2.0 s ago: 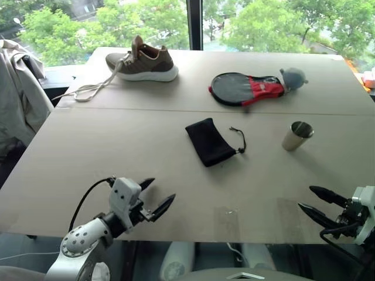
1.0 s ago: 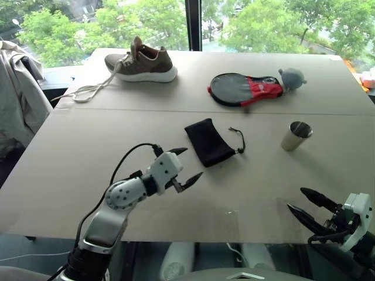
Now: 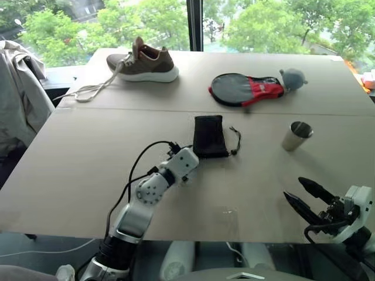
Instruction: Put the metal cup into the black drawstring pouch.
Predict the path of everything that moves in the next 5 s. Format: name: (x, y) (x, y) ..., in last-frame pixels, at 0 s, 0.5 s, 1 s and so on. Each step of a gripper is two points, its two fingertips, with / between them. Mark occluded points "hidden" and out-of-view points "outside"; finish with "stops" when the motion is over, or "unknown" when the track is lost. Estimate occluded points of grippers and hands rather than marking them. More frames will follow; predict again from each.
black drawstring pouch: (210, 138) (208, 136) (206, 135) (210, 133) (211, 133) (211, 133) (211, 133) (212, 127) (220, 123) (215, 119) (213, 120)
metal cup: (298, 136) (298, 136) (298, 136) (299, 138) (302, 141) (307, 139) (312, 136) (277, 121) (236, 124) (233, 122) (230, 126)
left gripper: (194, 146)/(199, 156) (190, 142)/(192, 145) (187, 135)/(189, 138) (193, 130)/(195, 133) (195, 128)/(197, 131) (195, 129)/(197, 132) (195, 130)/(196, 133) (200, 120)/(202, 124) (219, 112)/(220, 116) (225, 112)/(226, 116) (227, 114)/(228, 118)
right gripper: (298, 178)/(284, 191) (304, 155)/(288, 171) (310, 127)/(293, 147) (306, 131)/(296, 145) (302, 135)/(298, 142) (305, 135)/(302, 141) (309, 135)/(306, 140) (274, 124)/(270, 128) (234, 130)/(231, 135) (232, 126)/(230, 131) (232, 132)/(229, 136)

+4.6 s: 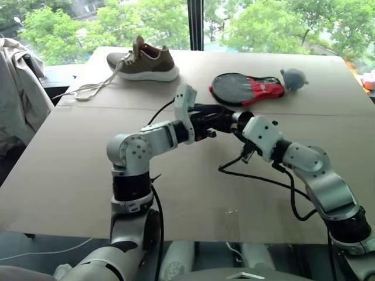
black drawstring pouch: (214, 118) (213, 120) (211, 111) (211, 105) (210, 115) (211, 121) (216, 129) (211, 135) (202, 142) (190, 151) (186, 154)
metal cup: (234, 121) (229, 128) (231, 116) (225, 114) hidden hidden hidden hidden hidden hidden hidden
left gripper: (226, 112)/(227, 116) (227, 115)/(229, 118) (227, 122)/(229, 125) (229, 124)/(230, 128) (231, 125)/(233, 128) (228, 121)/(229, 125) (222, 116)/(223, 119) (208, 120)/(209, 123) (194, 131)/(195, 134) (177, 139)/(179, 143) (169, 144)/(171, 148)
right gripper: (234, 125)/(231, 129) (231, 134)/(229, 138) (234, 122)/(230, 125) (240, 110)/(235, 115) (237, 119)/(233, 123) (233, 120)/(228, 131) (233, 121)/(227, 142) (235, 129)/(227, 149) (239, 144)/(231, 161) (226, 150)/(220, 168) (207, 154)/(201, 172)

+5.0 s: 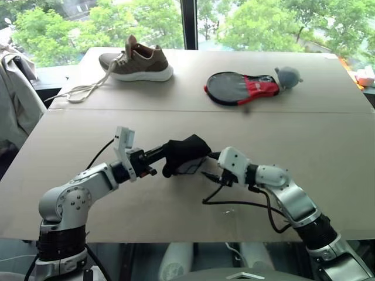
black drawstring pouch: (186, 154) (184, 153) (183, 153) (189, 148) (197, 142) (206, 133) (213, 120) (217, 117) (213, 120) (211, 126) (209, 131)
left gripper: (169, 144)/(171, 148) (168, 147)/(169, 150) (170, 146)/(172, 150) (178, 139)/(180, 143) (188, 130)/(190, 134) (196, 119)/(200, 124) (203, 102)/(213, 109) (219, 80)/(228, 88) (227, 82)/(232, 87) (225, 91)/(229, 95) (220, 103)/(223, 107)
right gripper: (207, 154)/(201, 172) (199, 158)/(191, 174) (196, 164)/(193, 171) (202, 147)/(200, 149) (210, 123)/(208, 126) (221, 94)/(219, 97) (230, 55)/(229, 58) (223, 42)/(221, 46) (219, 41)/(218, 44) (230, 10)/(228, 14) outside

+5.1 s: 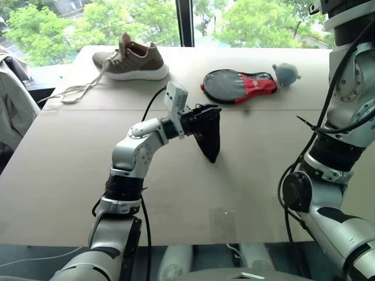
black drawstring pouch: (208, 132) (213, 138) (217, 144) (218, 144) (219, 146) (227, 139) (235, 132) (236, 128) (241, 133) (244, 146) (238, 151)
left gripper: (219, 106)/(222, 109) (229, 123)/(232, 127) (238, 142)/(241, 148) (238, 152)/(240, 158) (241, 163)/(241, 169) (241, 149)/(242, 155) (241, 135)/(242, 141) (234, 96)/(237, 99) (247, 116)/(248, 121) (248, 122)/(249, 128) (250, 126)/(251, 132)
right gripper: outside outside (245, 98)/(238, 103) (233, 114)/(226, 121) (213, 131)/(212, 133) (227, 127)/(226, 132) (241, 124)/(240, 131) (263, 99)/(256, 103) (253, 84)/(250, 87) (235, 112)/(230, 116) (235, 113)/(229, 117)

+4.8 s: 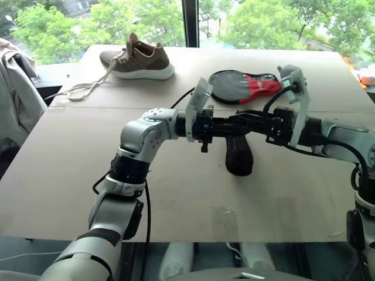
black drawstring pouch: (238, 151) (238, 151) (235, 147) (233, 139) (233, 139) (231, 140) (229, 143) (228, 142) (234, 135) (272, 104) (231, 122)
left gripper: (250, 125)/(250, 131) (251, 126)/(252, 133) (251, 126)/(252, 132) (249, 126)/(251, 130) (248, 122)/(249, 126) (247, 119)/(248, 124) (246, 119)/(248, 124) (247, 118)/(250, 123) (246, 116)/(252, 128) (230, 112)/(238, 124) (192, 130)/(200, 140)
right gripper: (236, 112)/(229, 118) (234, 114)/(231, 117) (236, 90)/(235, 93) (251, 63)/(249, 66) (254, 63)/(252, 66) (269, 47)/(267, 50) (299, 14)/(296, 14) outside outside outside (275, 87)/(272, 90)

